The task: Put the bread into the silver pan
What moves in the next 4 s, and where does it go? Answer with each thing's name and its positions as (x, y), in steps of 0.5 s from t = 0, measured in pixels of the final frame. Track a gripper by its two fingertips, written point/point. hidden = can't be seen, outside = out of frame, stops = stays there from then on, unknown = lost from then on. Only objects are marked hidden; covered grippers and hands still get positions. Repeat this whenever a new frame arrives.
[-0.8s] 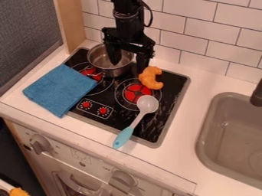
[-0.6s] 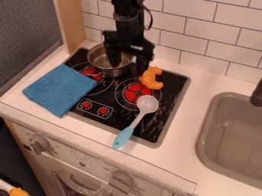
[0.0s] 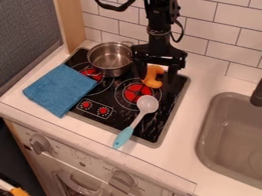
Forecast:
orange toy croissant: (152, 77) (153, 72) (152, 71) (152, 71) (151, 72) (153, 72) (160, 77) (149, 66) (130, 47)
black robot gripper: (143, 79)/(169, 83) (141, 77)/(169, 81) (141, 69)/(169, 70) (135, 72)/(162, 69) (136, 78)/(159, 73) (140, 79)/(160, 74) (147, 81)/(167, 79) (135, 68)/(157, 68) (115, 54)/(137, 50)

